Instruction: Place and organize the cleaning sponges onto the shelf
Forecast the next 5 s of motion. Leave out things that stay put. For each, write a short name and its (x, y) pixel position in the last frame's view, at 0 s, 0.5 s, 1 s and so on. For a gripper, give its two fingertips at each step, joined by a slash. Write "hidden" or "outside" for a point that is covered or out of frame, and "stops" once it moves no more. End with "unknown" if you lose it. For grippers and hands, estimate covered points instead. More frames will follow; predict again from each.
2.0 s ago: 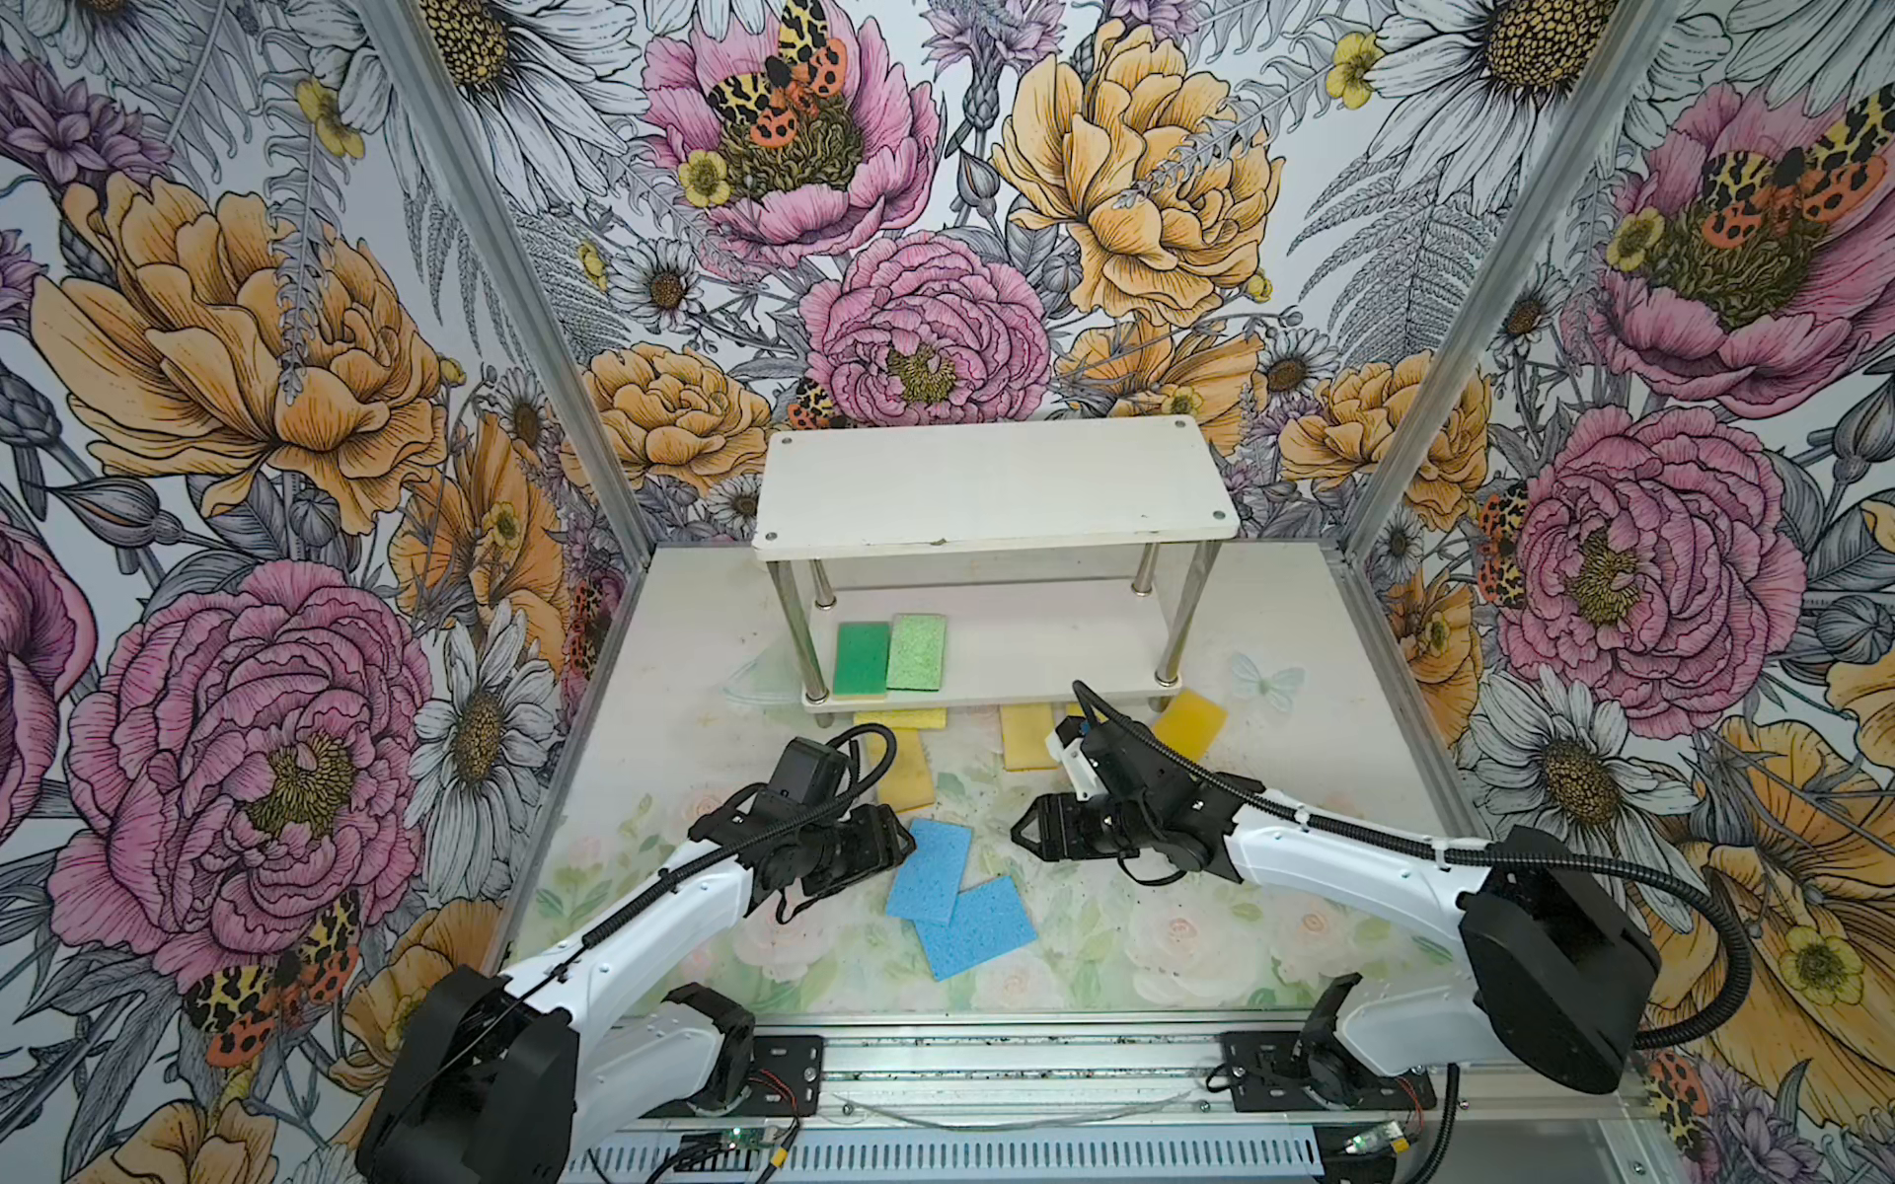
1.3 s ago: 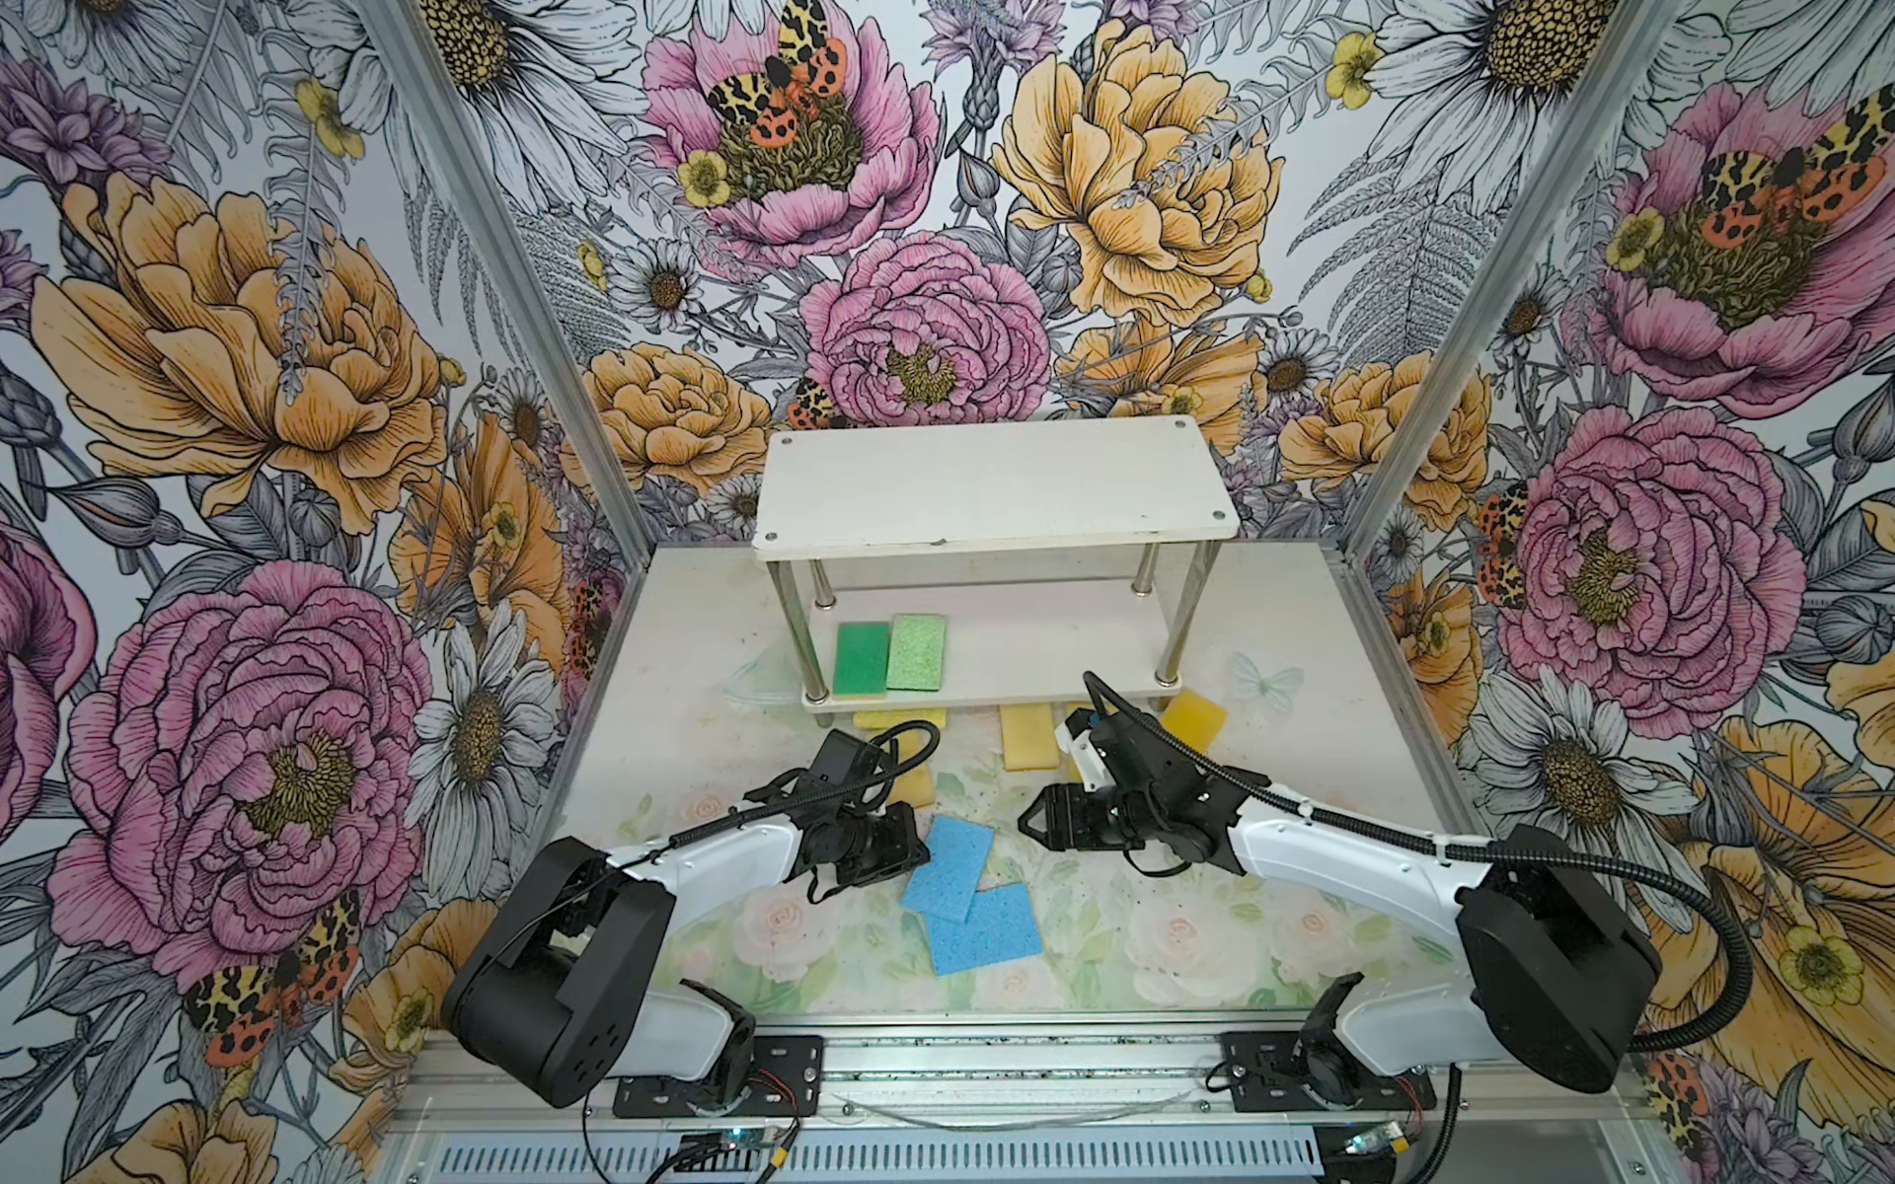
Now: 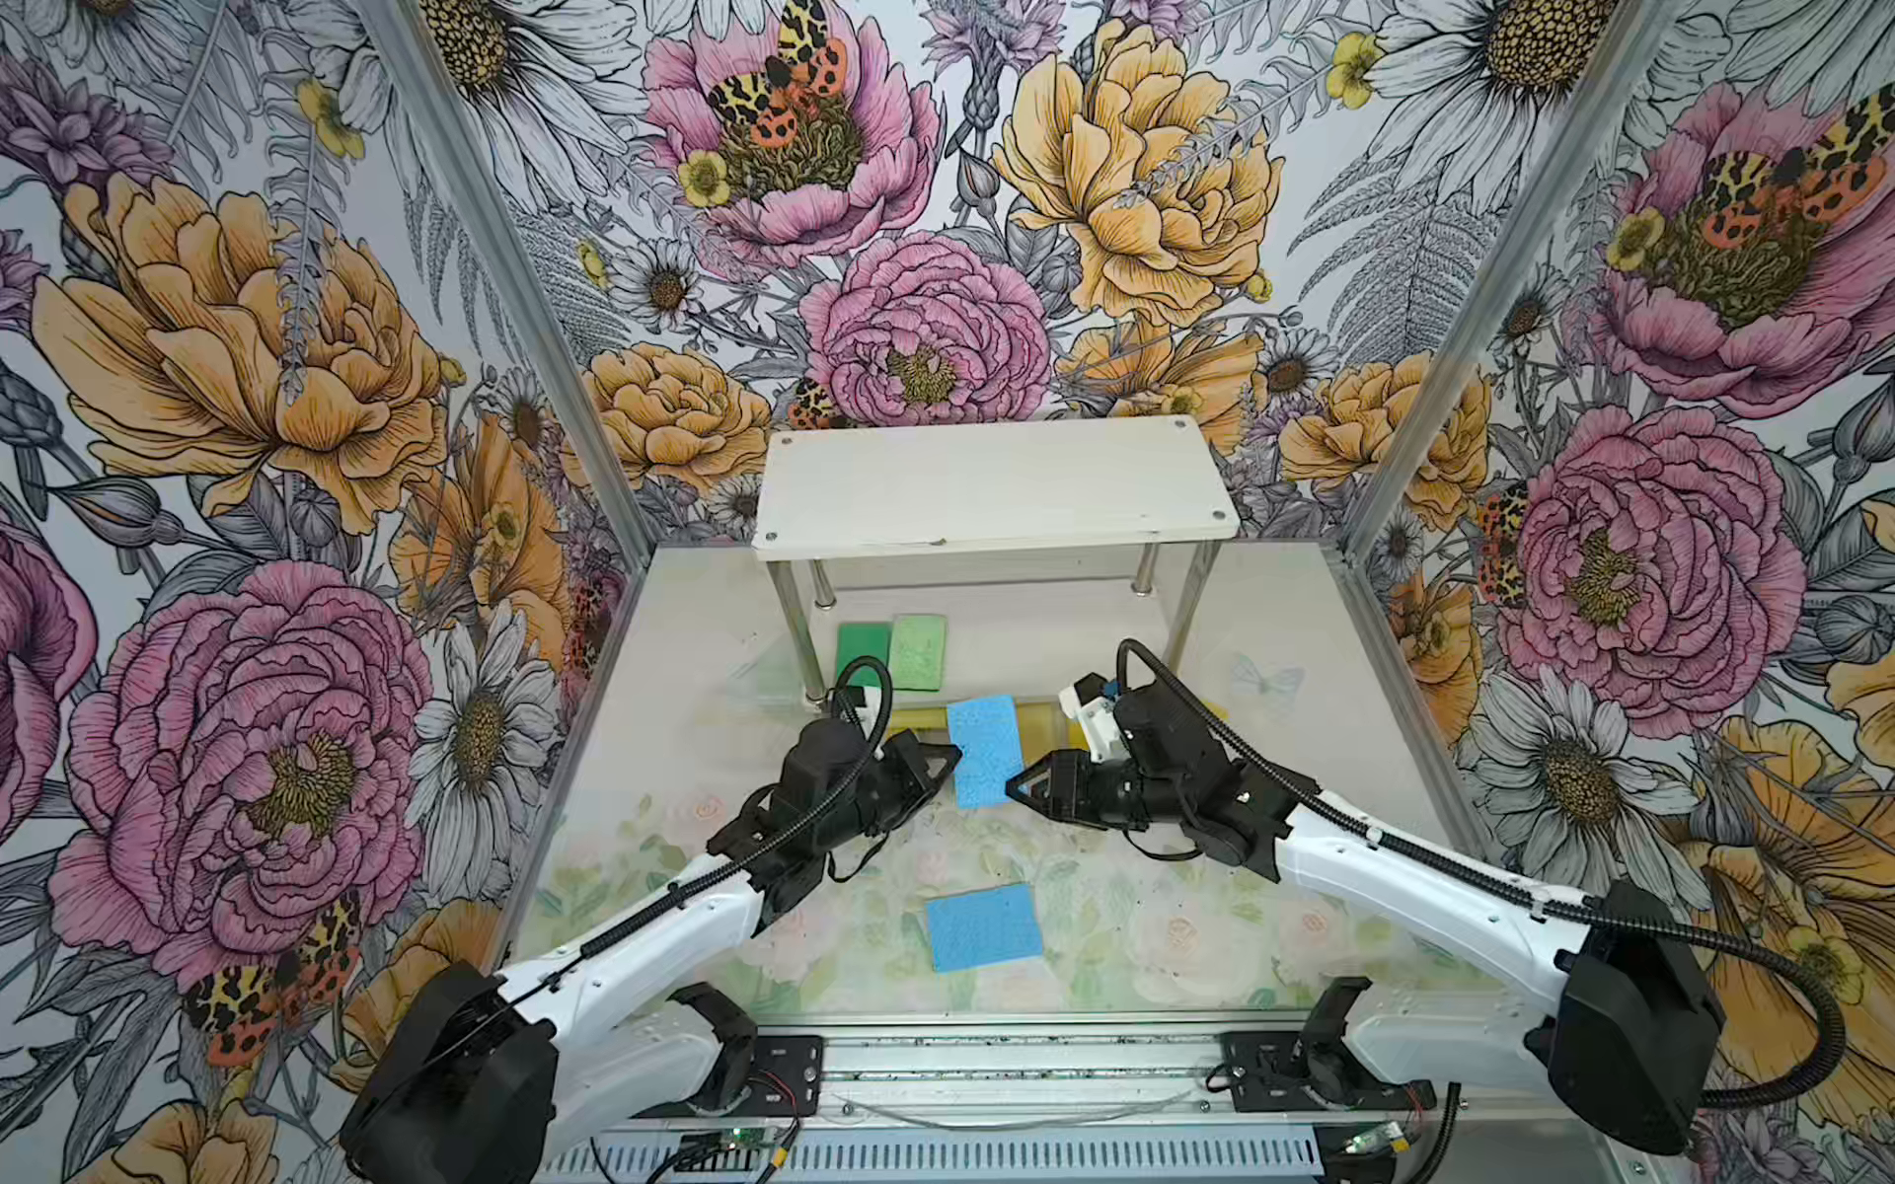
blue sponge: (986, 749) (989, 727) (993, 706) (992, 680) (983, 651) (976, 653) stops
robot's left gripper: (958, 752)/(959, 752) (959, 753)/(961, 752) (923, 770)/(954, 740) (834, 792)/(864, 755) (829, 806)/(858, 764) (830, 812)/(858, 767) (831, 815)/(860, 769) (833, 824)/(863, 776) (834, 821)/(864, 773) (836, 822)/(865, 774) (844, 830)/(875, 784)
robot's right gripper: (1008, 788)/(1030, 794) (1010, 783)/(1016, 785) (1014, 767)/(1015, 767) (1008, 701)/(1009, 702) (994, 677)/(994, 678) (992, 681)/(993, 681) (987, 682)/(987, 682) (980, 681)/(989, 687) (980, 673)/(1000, 682) (974, 677)/(1002, 680) (977, 689)/(1012, 688)

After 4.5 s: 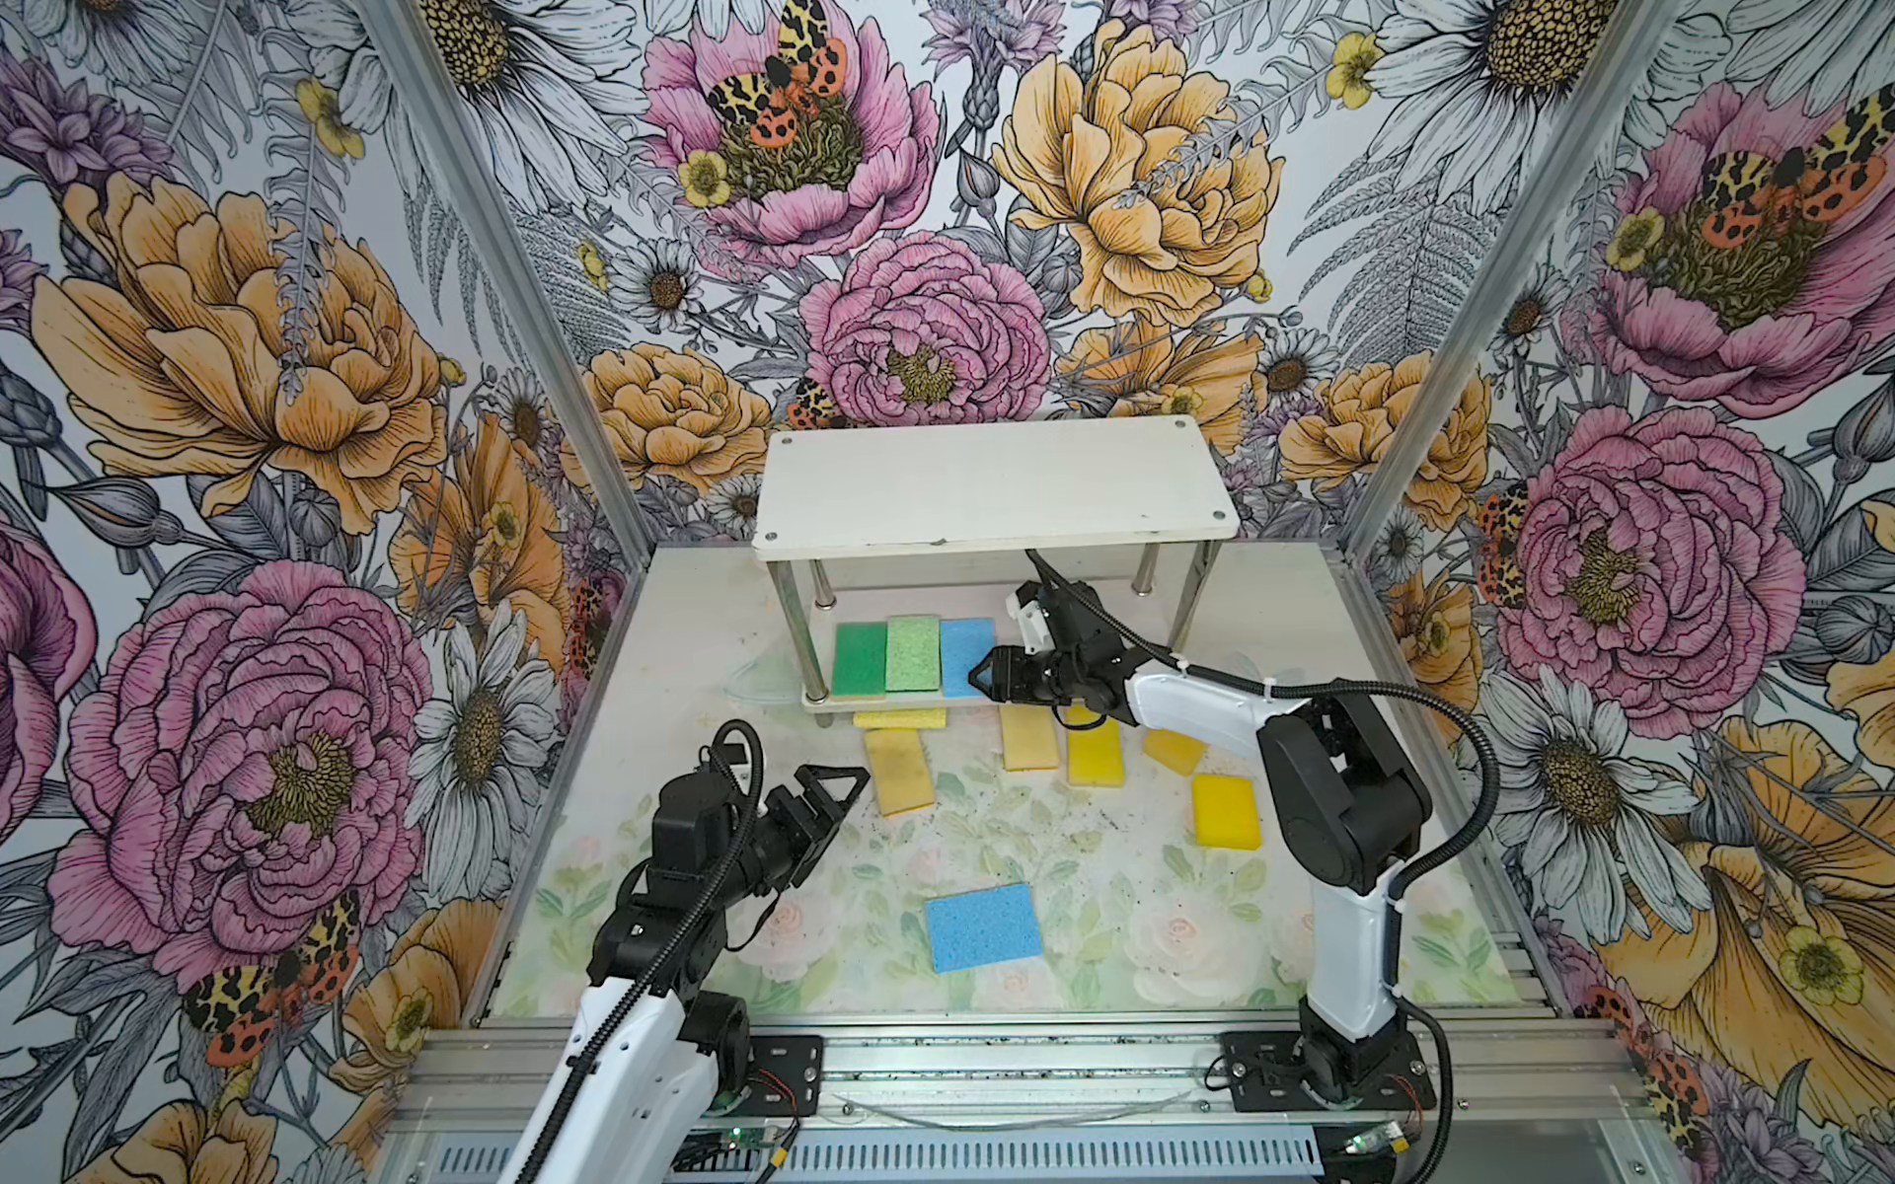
robot's left gripper: (836, 822)/(865, 774) (844, 830)/(875, 784) (886, 862)/(940, 828) (920, 849)/(971, 817) (933, 854)/(983, 822) (963, 882)/(998, 859) (964, 874)/(997, 846) (918, 870)/(952, 839) (930, 906)/(960, 884) (911, 898)/(941, 873) (920, 926)/(950, 903)
robot's right gripper: (974, 677)/(1002, 680) (977, 689)/(1012, 688) (1005, 742)/(1044, 744) (994, 955)/(1030, 957) (981, 983)/(1021, 983) (980, 903)/(1018, 909) (983, 898)/(1019, 903) (974, 908)/(1010, 913) (980, 889)/(1015, 896) (977, 892)/(1012, 899) (967, 907)/(1003, 914)

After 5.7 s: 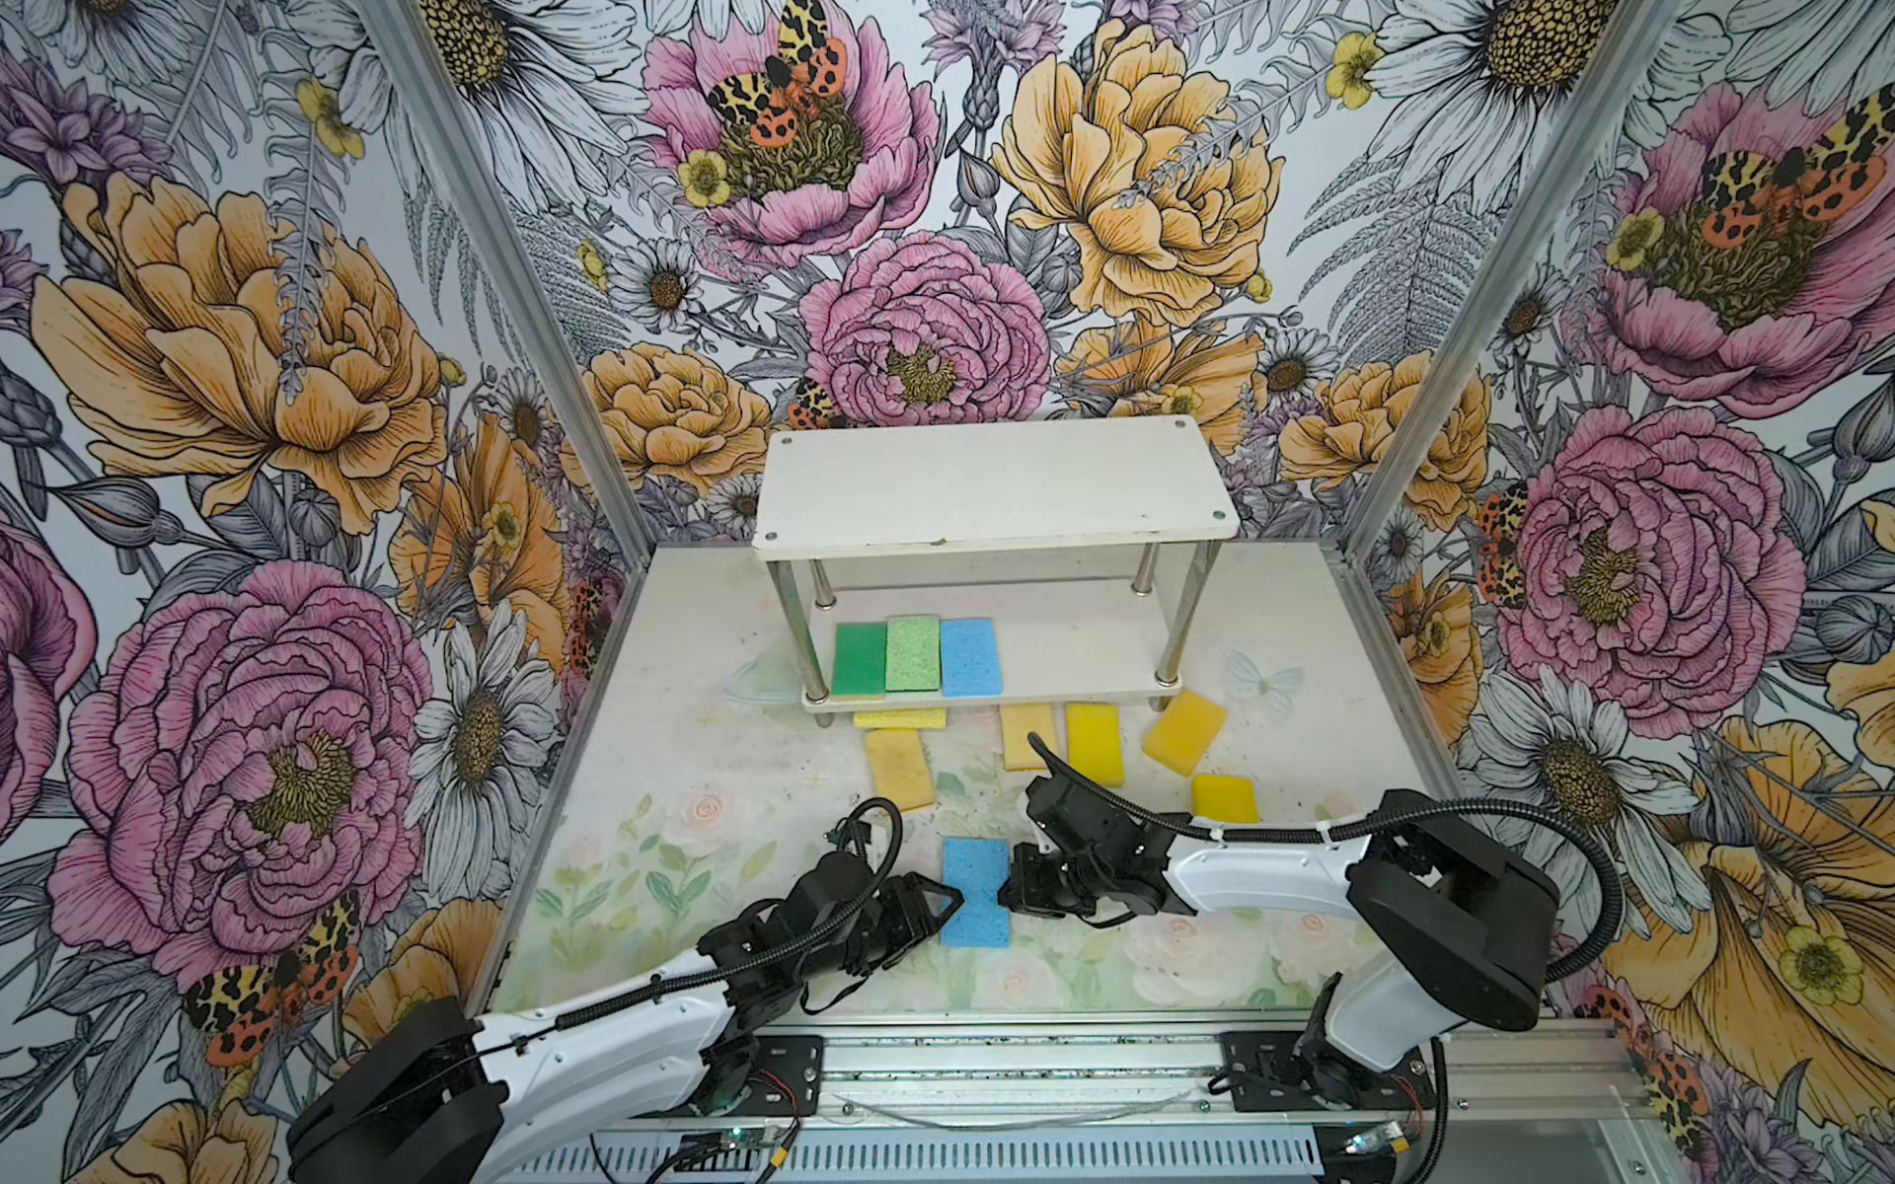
blue sponge: (977, 891) (1004, 824) (986, 814) (983, 798) (971, 770) (978, 768) (986, 767) (1028, 706) (1053, 654) (1042, 648) (1033, 650)
robot's left gripper: (934, 917)/(961, 896) (893, 858)/(920, 818) (952, 832)/(974, 810) (982, 799)/(983, 798) (962, 764)/(962, 762) (968, 759)/(968, 758) (979, 763)/(981, 759) (916, 778)/(946, 752) (865, 822)/(899, 788) (861, 829)/(897, 794) (858, 837)/(894, 799)
robot's right gripper: (1000, 899)/(1001, 899) (1030, 828)/(1030, 828) (1014, 818)/(1014, 818) (1018, 812)/(1029, 815) (1016, 793)/(1041, 799) (1010, 794)/(1029, 799) (1018, 788)/(1019, 788) (1076, 738)/(1077, 739) (1079, 676)/(1080, 676) (1063, 670)/(1064, 670) (1051, 670)/(1052, 670)

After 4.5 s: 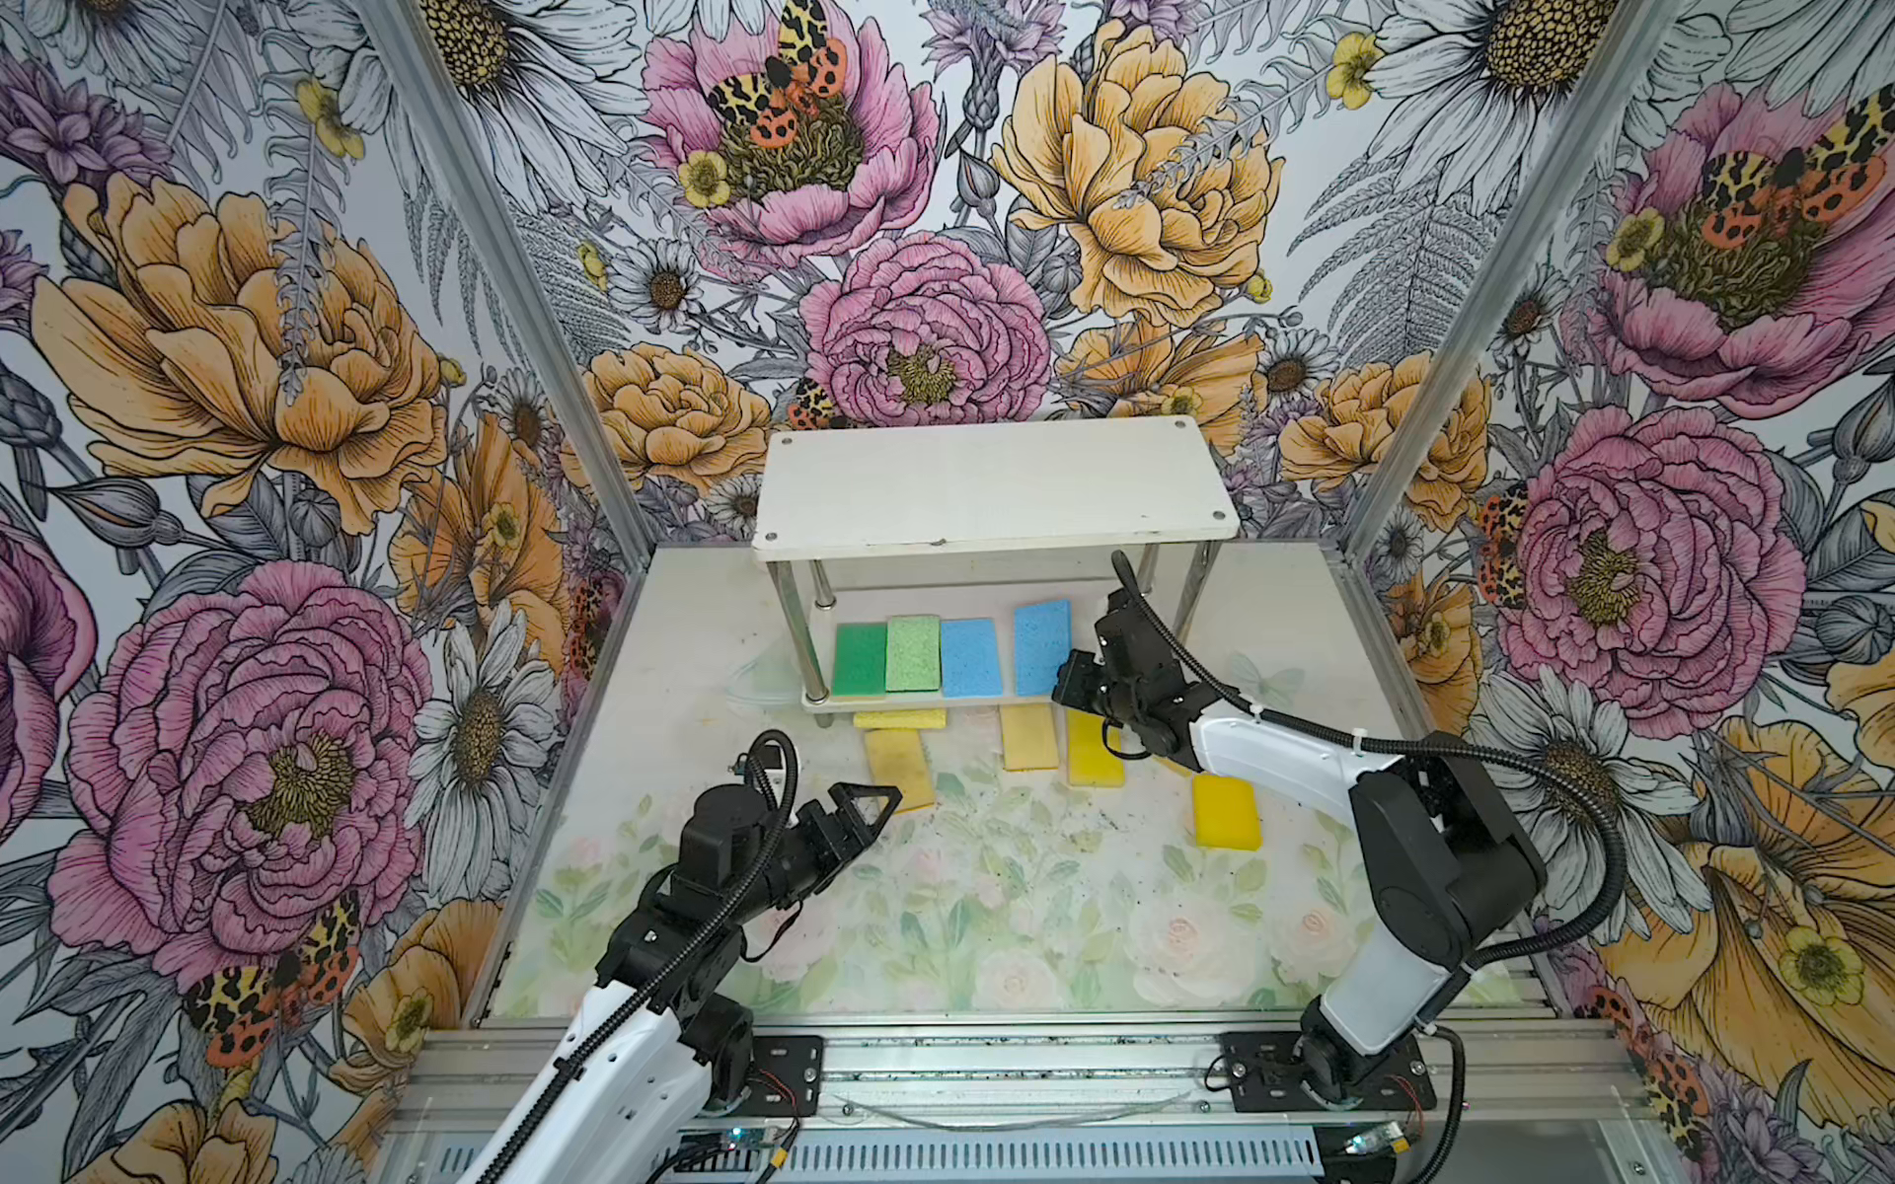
pale orange sponge: (900, 770) (900, 770) (900, 770) (900, 770) (900, 770) (900, 770) (900, 770) (900, 771) (900, 773) (954, 804) (1002, 825)
light yellow sponge: (900, 713) (900, 713) (900, 713) (900, 713) (900, 713) (900, 713) (900, 713) (900, 713) (900, 713) (933, 756) (959, 790)
robot's left gripper: (861, 829)/(897, 794) (858, 837)/(894, 799) (858, 842)/(895, 802) (855, 844)/(892, 802) (857, 847)/(894, 805) (858, 849)/(896, 807) (859, 862)/(902, 818) (863, 817)/(911, 789) (881, 800)/(897, 793) (918, 844)/(920, 844) (999, 857)/(1002, 856)
robot's right gripper: (1063, 670)/(1064, 670) (1051, 670)/(1052, 670) (1049, 670)/(1051, 671) (1043, 667)/(1054, 671) (1039, 666)/(1058, 673) (1039, 664)/(1061, 672) (1047, 673)/(1070, 680) (1075, 708)/(1098, 715) (1081, 701)/(1103, 708) (1069, 745)/(1090, 751) (1051, 803)/(1071, 808)

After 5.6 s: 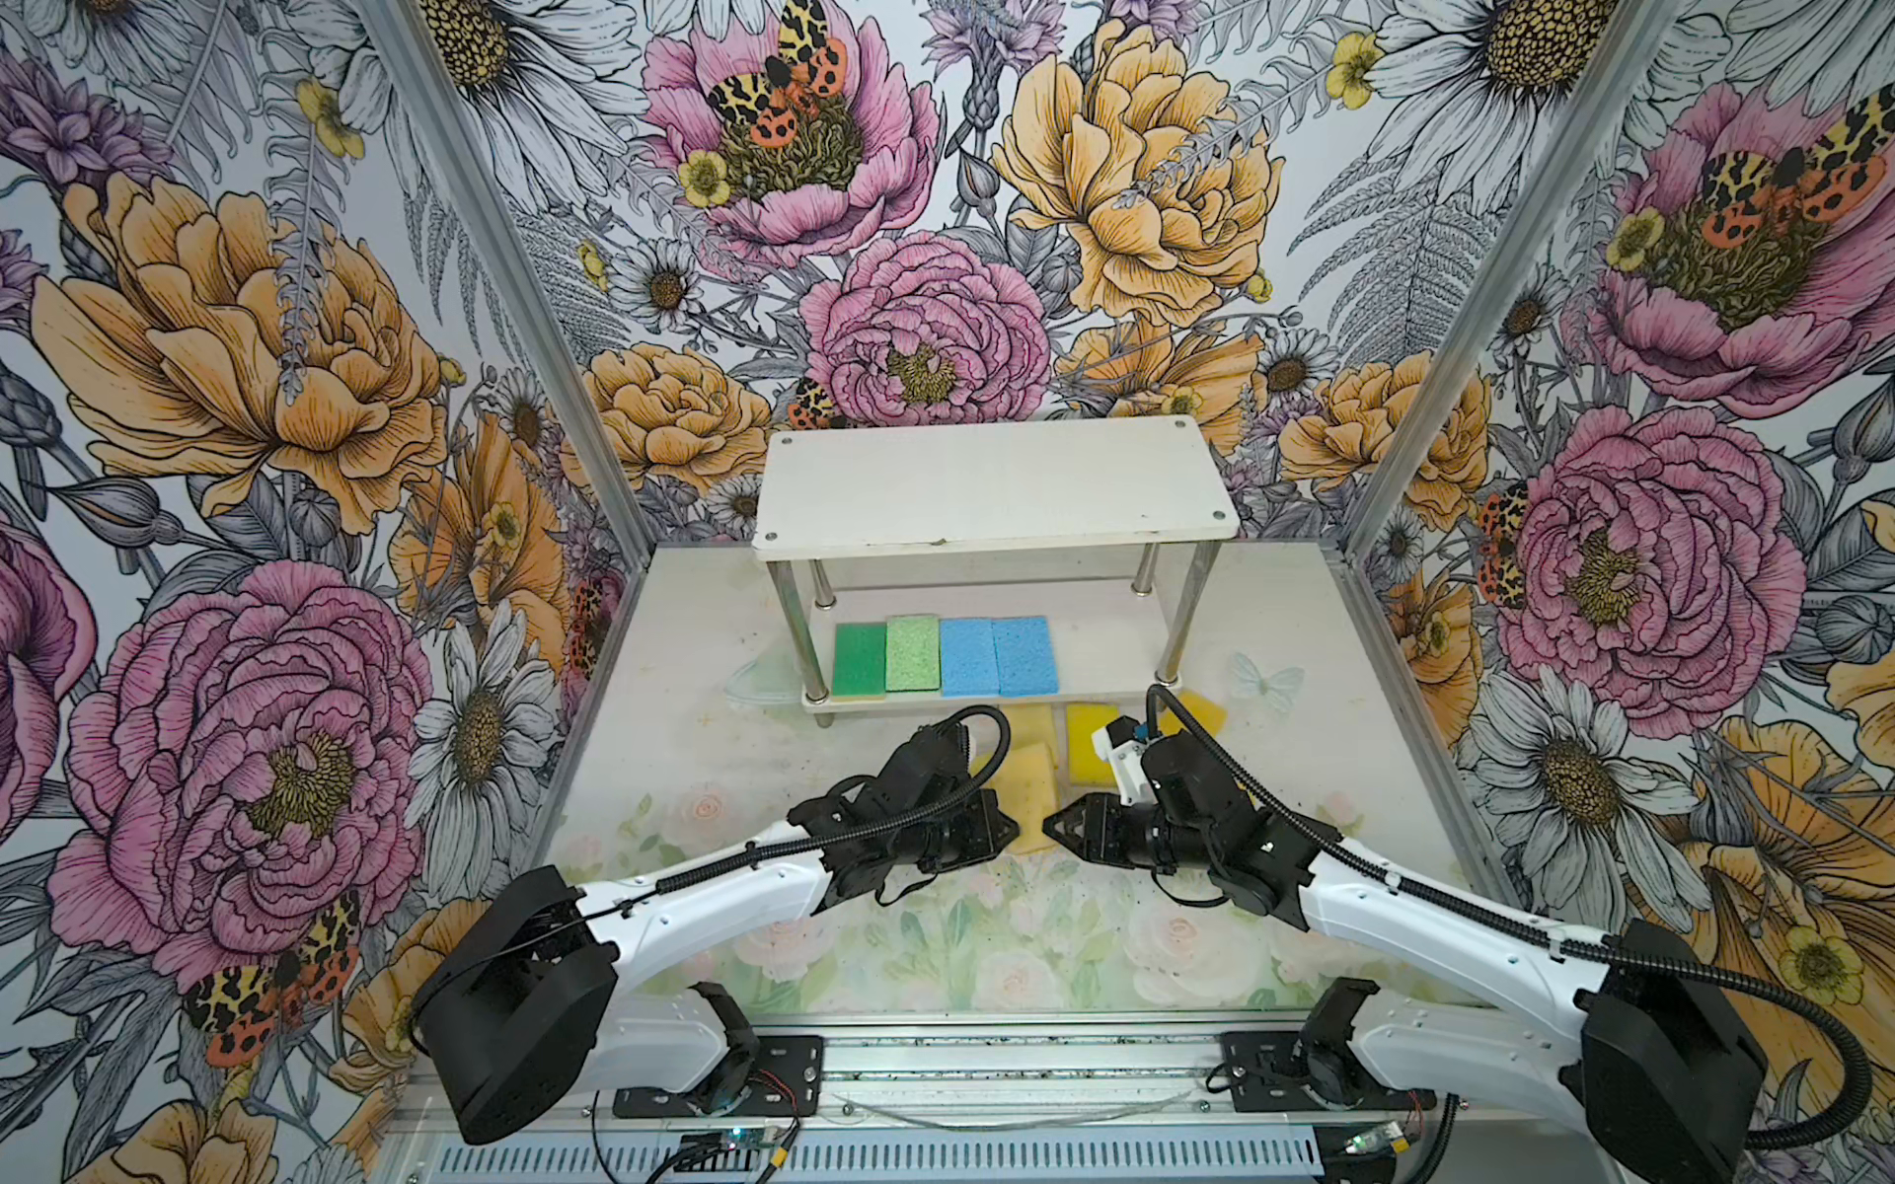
pale orange sponge: (1024, 799) (1032, 794) (1048, 766) (1075, 705) (1089, 672) stops
robot's left gripper: (1013, 831)/(1018, 829) (1008, 828)/(1023, 823) (952, 806)/(1011, 784) (886, 826)/(938, 795) (883, 835)/(931, 802) (882, 839)/(930, 805) (881, 843)/(929, 808) stops
robot's right gripper: (1045, 827)/(1061, 830) (1053, 824)/(1055, 825) (1082, 815)/(1083, 815) (1108, 730)/(1109, 730) (1119, 697)/(1121, 697) (1122, 681)/(1123, 681) (1115, 685)/(1116, 684) (1116, 676)/(1117, 676) (1107, 677)/(1108, 678) stops

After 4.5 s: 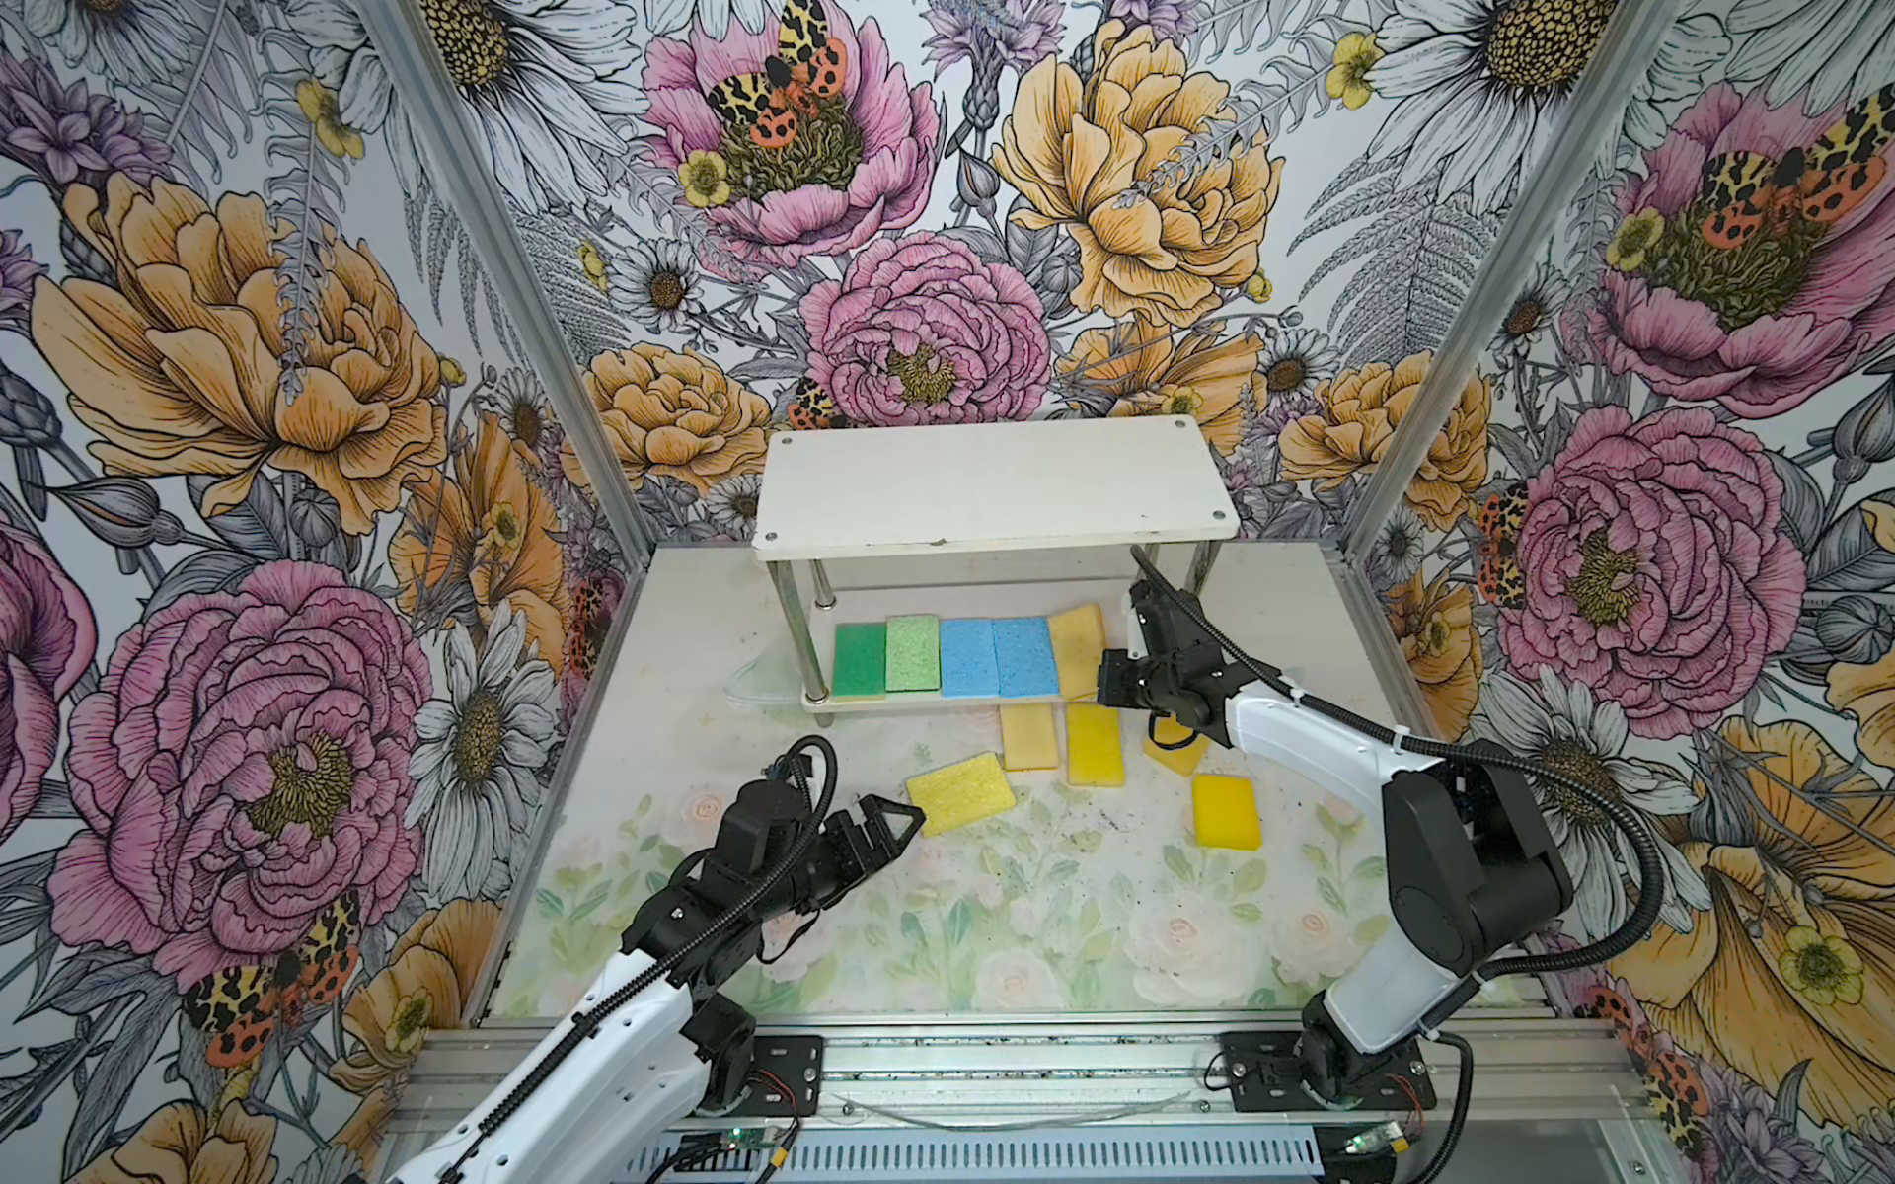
robot's left gripper: (874, 852)/(920, 815) (873, 855)/(921, 817) (874, 856)/(921, 818) (880, 849)/(927, 812) (867, 850)/(911, 811) (865, 856)/(909, 816) (864, 857)/(907, 816) (864, 857)/(911, 818) (885, 800)/(939, 775) (926, 753)/(983, 750) (945, 772)/(1004, 777)
robot's right gripper: (1102, 673)/(1107, 673) (1100, 670)/(1117, 672) (1109, 678)/(1129, 681) (1106, 730)/(1110, 731) (1093, 718)/(1094, 718) (1089, 701)/(1090, 701) (1086, 688)/(1087, 688) (1093, 700)/(1095, 701) (1109, 761)/(1129, 772) (1103, 805)/(1126, 819) (1105, 810)/(1128, 824)

